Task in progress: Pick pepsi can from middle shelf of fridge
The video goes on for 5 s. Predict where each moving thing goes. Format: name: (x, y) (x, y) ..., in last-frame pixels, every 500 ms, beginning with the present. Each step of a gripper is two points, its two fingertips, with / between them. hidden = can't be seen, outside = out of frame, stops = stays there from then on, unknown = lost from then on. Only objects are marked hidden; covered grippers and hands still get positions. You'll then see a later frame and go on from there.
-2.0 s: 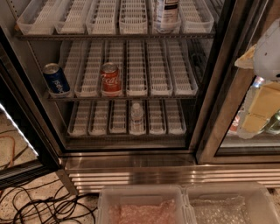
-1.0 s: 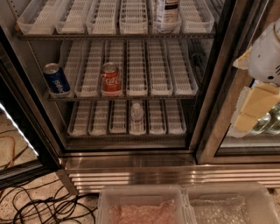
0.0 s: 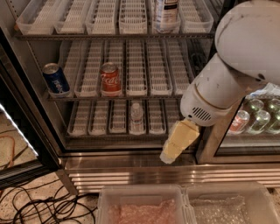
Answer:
robot gripper: (164, 161)/(185, 99) (153, 159)/(176, 100) (132, 148)/(159, 97) (113, 136)/(144, 92) (108, 130)/(141, 90) (91, 131)/(121, 93) (66, 125)/(99, 95) (61, 122)/(94, 93) (61, 116)/(94, 91) (59, 112)/(93, 91) (50, 113)/(84, 91)

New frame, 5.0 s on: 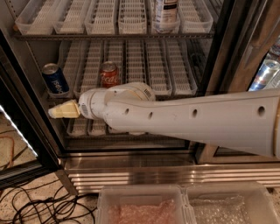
robot gripper: (50, 113)/(84, 91) (43, 112)/(79, 89) (36, 111)/(73, 88) (37, 104)/(79, 82) (31, 102)/(75, 81) (29, 101)/(73, 81) (26, 101)/(70, 81) (32, 99)/(76, 78) (33, 94)/(75, 74) (34, 90)/(74, 72) (36, 86)/(72, 72)

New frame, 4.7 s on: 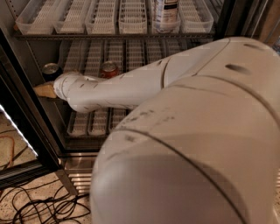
blue Pepsi can: (56, 80) (56, 80) (57, 79) (57, 79) (57, 77) (58, 76) (58, 75) (62, 75) (73, 78) (74, 87) (88, 106)
robot gripper: (34, 89)/(74, 72) (37, 85)/(70, 72) (41, 82)/(67, 72) (43, 80)/(65, 72) (43, 79)/(66, 72) (43, 78)/(67, 71) (44, 77)/(68, 70) (47, 77)/(71, 70) (58, 80)/(82, 73) (59, 88)/(84, 82) (74, 107)/(99, 101)

